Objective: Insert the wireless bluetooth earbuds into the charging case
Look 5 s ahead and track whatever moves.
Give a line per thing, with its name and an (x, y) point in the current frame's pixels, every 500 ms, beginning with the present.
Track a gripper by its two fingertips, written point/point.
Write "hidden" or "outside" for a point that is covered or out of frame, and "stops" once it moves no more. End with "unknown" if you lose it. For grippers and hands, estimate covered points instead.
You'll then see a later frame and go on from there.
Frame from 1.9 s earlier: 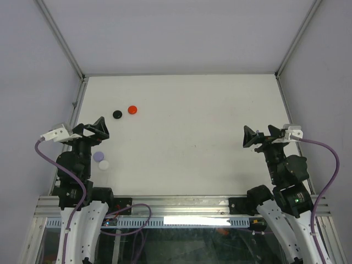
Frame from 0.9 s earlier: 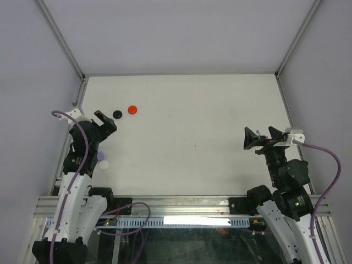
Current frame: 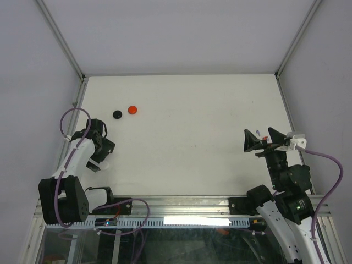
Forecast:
white round charging case: (104, 165) (105, 165) (105, 164) (108, 162) (123, 157) hidden hidden hidden hidden (192, 137) (191, 137)
robot's left gripper: (98, 170)/(110, 153) (101, 172)/(111, 156) (101, 171)/(110, 156) (103, 168)/(110, 158) (115, 162)/(122, 155) (136, 153)/(145, 149) (160, 143)/(169, 145) (179, 135)/(186, 143) (188, 135)/(192, 144) (190, 134)/(194, 144) (191, 135)/(195, 145)
robot's right gripper: (246, 129)/(268, 127) (247, 129)/(269, 127) (247, 129)/(269, 128) (248, 129)/(270, 128) (247, 129)/(269, 127) (232, 129)/(253, 125) (209, 129)/(225, 123) (201, 134)/(215, 129) (195, 137)/(203, 133) (191, 138)/(196, 135) (191, 140)/(192, 139)

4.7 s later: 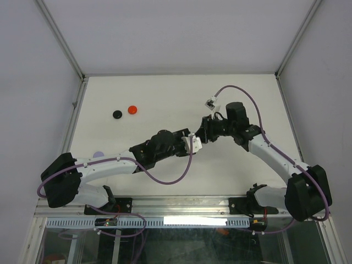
white round charging case: (192, 137) (191, 137) (189, 136) (188, 136) (185, 136) (185, 137) (184, 137) (183, 138) (183, 139) stops
robot's left gripper: (191, 134)/(194, 145) (190, 131)/(195, 147) (173, 129)/(183, 142) (175, 129)/(181, 138) (181, 135)/(183, 141) (184, 139)/(185, 142) (183, 138)/(183, 141) (182, 139)/(183, 142) (183, 142)/(184, 144) (183, 141)/(185, 146) (185, 143)/(186, 147)
robot's right gripper: (190, 139)/(194, 137) (190, 140)/(192, 140) (190, 135)/(191, 134) (188, 137)/(189, 135) (185, 138)/(185, 136) (184, 140)/(184, 138) (184, 143)/(184, 137) (184, 141)/(184, 135) (184, 140)/(184, 136) stops

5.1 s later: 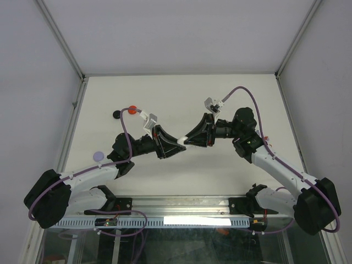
white round charging case: (183, 141) (182, 144) (182, 145) (183, 148) (178, 148) (175, 146) stops
white earbud: hidden hidden hidden hidden hidden (254, 150) (254, 150) (254, 150) (242, 148) (225, 145) (219, 146)
robot's left gripper: (185, 144)/(186, 147) (185, 145)/(186, 148) (185, 147)/(185, 152) (184, 150)/(185, 155) (179, 150)/(180, 154) (174, 148)/(176, 151) stops
robot's right gripper: (183, 141)/(183, 139) (183, 142)/(183, 140) (184, 145)/(184, 140) (184, 141)/(185, 134) (191, 130)/(199, 124) (229, 126)/(241, 130) (254, 140)/(263, 146) (256, 146)/(262, 150) (252, 145)/(254, 147) (225, 141)/(228, 142) (217, 145)/(222, 145)

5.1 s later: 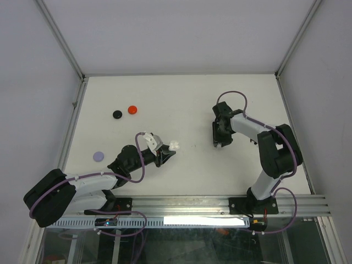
white round charging case: (174, 146) (174, 146) (173, 145) (173, 144) (174, 142) (176, 137) stops
white earbud: (218, 146) (218, 146) hidden hidden hidden hidden (180, 132) (178, 133) stops
robot's left gripper: (173, 148)/(175, 152) (173, 148)/(175, 152) (173, 147)/(175, 151) (173, 146)/(175, 149) (175, 145)/(177, 148) (179, 140)/(181, 143) stops
robot's right gripper: (216, 146)/(222, 146) (217, 145)/(221, 145) (217, 145)/(220, 145) (209, 139)/(211, 139) (198, 126)/(200, 125) (185, 127)/(187, 126) (180, 131)/(181, 129) (179, 132)/(180, 130) (179, 133)/(180, 131) (178, 134)/(180, 132) (178, 138)/(180, 133)

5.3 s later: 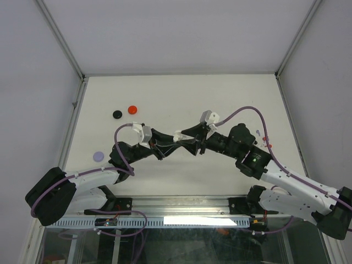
white round charging case: (178, 136) (177, 138) (176, 138) (176, 138) (176, 139) (178, 144) (177, 145) (173, 143) (168, 142) stops
white earbud: (178, 136) (177, 139) (176, 140) (176, 140) (176, 140) hidden hidden (173, 145) (169, 144) stops
robot's left gripper: (181, 138)/(182, 143) (180, 139)/(181, 143) (179, 139)/(181, 143) (179, 139)/(181, 143) (180, 140)/(181, 145) (181, 145)/(182, 150) (182, 145)/(183, 149) (173, 145)/(175, 149) (167, 144)/(169, 147) stops
robot's right gripper: (177, 141)/(181, 132) (176, 131)/(182, 125) (180, 137)/(184, 135) (179, 136)/(182, 135) (179, 137)/(181, 136) (176, 141)/(178, 139) (176, 141)/(179, 138) (196, 127)/(203, 124) (232, 128)/(238, 129) (256, 134)/(262, 137) (262, 140)/(267, 143)

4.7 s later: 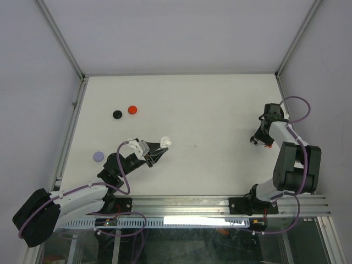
white earbud: (261, 145) (261, 145) (261, 145) (261, 145) (256, 150) (231, 153) (219, 154) (217, 155) (216, 155) hidden hidden
robot's right gripper: (260, 140)/(266, 143) (263, 141)/(267, 143) (263, 142)/(266, 144) (262, 144)/(264, 145) (258, 148)/(259, 149) (232, 151)/(233, 151) (217, 152)/(221, 152) (217, 153)/(220, 153) (216, 154)/(218, 153) (206, 137)/(207, 137) (197, 125)/(199, 124)

